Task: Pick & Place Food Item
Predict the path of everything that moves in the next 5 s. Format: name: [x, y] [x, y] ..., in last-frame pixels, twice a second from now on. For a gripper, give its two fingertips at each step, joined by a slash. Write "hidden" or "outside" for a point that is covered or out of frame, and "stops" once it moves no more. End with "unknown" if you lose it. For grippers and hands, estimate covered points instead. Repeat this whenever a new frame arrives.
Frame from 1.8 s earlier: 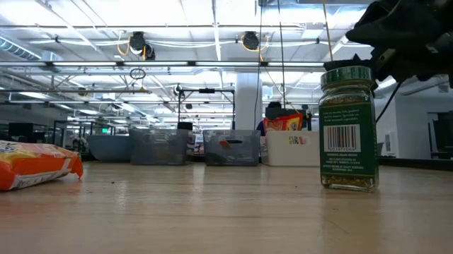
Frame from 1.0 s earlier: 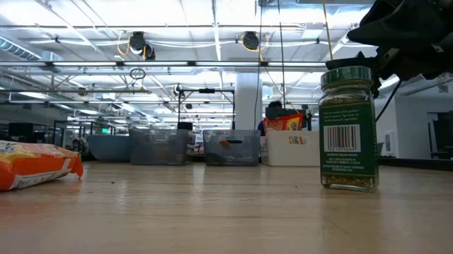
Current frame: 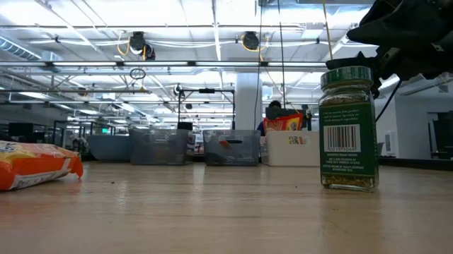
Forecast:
orange Maruchan ramen packet: [30, 165] [30, 165] [30, 165] [63, 107] [96, 49] [98, 31] [132, 37] [160, 43] [179, 48] [179, 54] [179, 56]
robot's left gripper: outside outside outside outside [72, 5]/[72, 5] outside outside outside [171, 4]/[171, 4] [169, 11]/[169, 11] [170, 13]/[170, 13]
robot's right gripper: [346, 39]/[328, 66] [346, 39]/[328, 66] [346, 39]/[328, 66] [345, 31]/[327, 59] [343, 24]/[324, 52] [322, 28]/[303, 50] outside/[258, 7] outside/[235, 1] outside/[213, 9] outside outside/[197, 3]

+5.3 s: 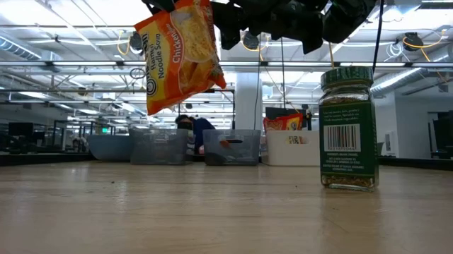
orange Maruchan ramen packet: [180, 54] [188, 56] [188, 54] [187, 55] [188, 55] [193, 55] [222, 37] [251, 40] [272, 74] [282, 108] [282, 119]
robot's left gripper: [172, 13]/[172, 13] [178, 15]/[178, 15] [183, 11]/[183, 11] [183, 11]/[183, 11] [183, 11]/[183, 9] outside outside outside [171, 14]/outside [173, 10]/outside [173, 11]/outside
robot's right gripper: outside/[197, 1] outside/[195, 2] outside/[194, 14] [196, 10]/[195, 13] [196, 11]/[196, 11] [196, 12]/[196, 12] [219, 3]/[219, 3] outside [278, 53]/[278, 53] [284, 84]/[284, 84] [280, 108]/[280, 108]

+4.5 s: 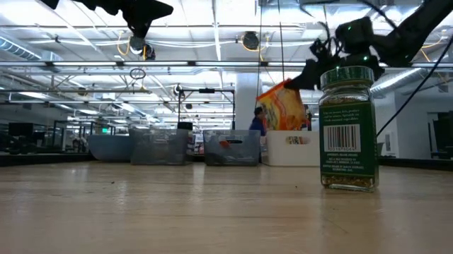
orange Maruchan ramen packet: [282, 108] [282, 119] [282, 130] [284, 134] [286, 138] [287, 142] stops
robot's left gripper: [173, 10]/outside [173, 11]/outside [173, 12]/outside [173, 12]/outside [173, 14]/outside [175, 18]/[167, 1] [174, 19]/[167, 3] [183, 38]/[176, 25] [185, 41]/[179, 28] stops
robot's right gripper: [284, 84]/[284, 84] [280, 108]/[280, 108] [285, 113]/[285, 113] [285, 117]/[286, 116] [281, 90]/[286, 90] [280, 55]/[282, 56] [289, 96]/[290, 94] [295, 129]/[295, 127] [302, 141]/[301, 137] stops

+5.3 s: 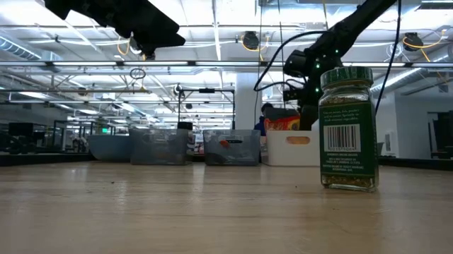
orange Maruchan ramen packet: [288, 144] [287, 140] [286, 137] [285, 133] [286, 133] [297, 119] [289, 124] [285, 128] [287, 130] stops
robot's left gripper: [185, 42]/[179, 29] [187, 45]/[181, 33] [186, 44]/[179, 30] [186, 44]/[180, 30] [183, 48]/[177, 35] [183, 50]/[176, 37] stops
robot's right gripper: [301, 134]/[301, 134] [293, 107]/[293, 107] [294, 117]/[294, 117] [292, 113]/[292, 113] [289, 117]/[289, 117] [299, 95]/[299, 95] [286, 99]/[286, 99] [296, 109]/[296, 109] [298, 113]/[298, 113] [298, 116]/[298, 116] [302, 118]/[302, 118]

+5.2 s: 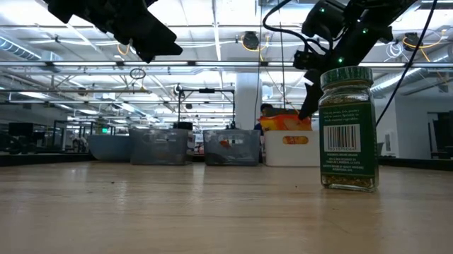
robot's left gripper: [182, 51]/[176, 39] [182, 51]/[176, 39] [183, 51]/[176, 39] [187, 53]/[183, 41] [185, 49]/[179, 33] [197, 28]/[186, 5] [236, 25]/outside [258, 25]/[255, 3] [253, 22]/[249, 1] [252, 31]/[248, 12] [255, 52]/[252, 33]
robot's right gripper: [300, 119]/[301, 119] [296, 116]/[299, 115] [287, 75]/[292, 78] [271, 41]/[275, 51] [289, 5]/[284, 21] outside [368, 38]/[345, 53] [396, 62]/[366, 77] [392, 80]/[357, 102] [393, 131]/[357, 142] [364, 143]/[336, 149]

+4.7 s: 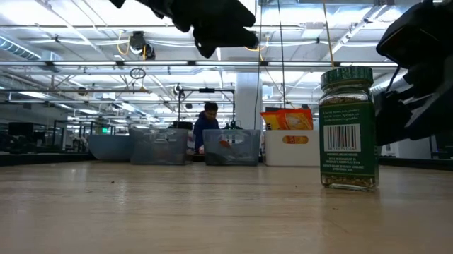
glass spice jar with green lid: [348, 129] [333, 130] [327, 131] [322, 128] [307, 111] [296, 97] [284, 83] [276, 76] [268, 70] [263, 64] [258, 62]
robot's left gripper: [255, 41]/[251, 21] [257, 71]/[254, 52] [270, 90]/[269, 71] [273, 86]/[271, 66] [254, 52]/[253, 32] [258, 10]/outside outside [262, 5]/outside [250, 25]/outside [255, 44]/[260, 15] [259, 48]/[266, 26]
robot's right gripper: [404, 136]/[360, 148] [349, 142]/[325, 150] [316, 140]/[301, 144] [315, 150]/[302, 154] [290, 121]/[278, 126] [271, 93]/[262, 100] [272, 93]/[262, 100] [271, 90]/[261, 97] [262, 79]/[251, 86] [254, 72]/[244, 81] [249, 70]/[240, 80]

